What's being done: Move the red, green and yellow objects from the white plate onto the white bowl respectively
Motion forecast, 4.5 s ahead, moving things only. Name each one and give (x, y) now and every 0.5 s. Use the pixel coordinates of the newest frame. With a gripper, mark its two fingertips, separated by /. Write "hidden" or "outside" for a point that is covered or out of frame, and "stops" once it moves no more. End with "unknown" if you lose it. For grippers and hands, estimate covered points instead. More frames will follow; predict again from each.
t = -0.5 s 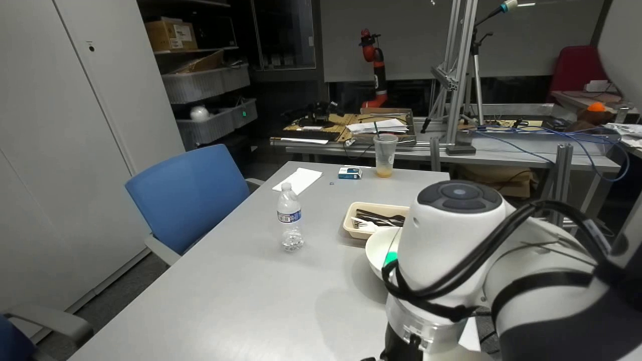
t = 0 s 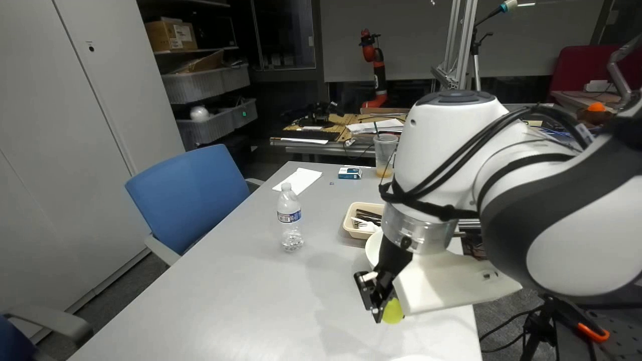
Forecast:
yellow ball: (392, 311) (392, 293) (391, 274) (403, 242) (414, 254) (401, 269) (392, 268) (402, 271) stops
gripper: (398, 314)/(377, 318) (398, 302)/(377, 305) (398, 284)/(377, 285) (410, 246)/(392, 246) (423, 257)/(405, 256) (437, 263)/(401, 259) (440, 267)/(399, 262) (436, 270)/(396, 267) (435, 271)/(395, 268) (432, 265)/(393, 262)

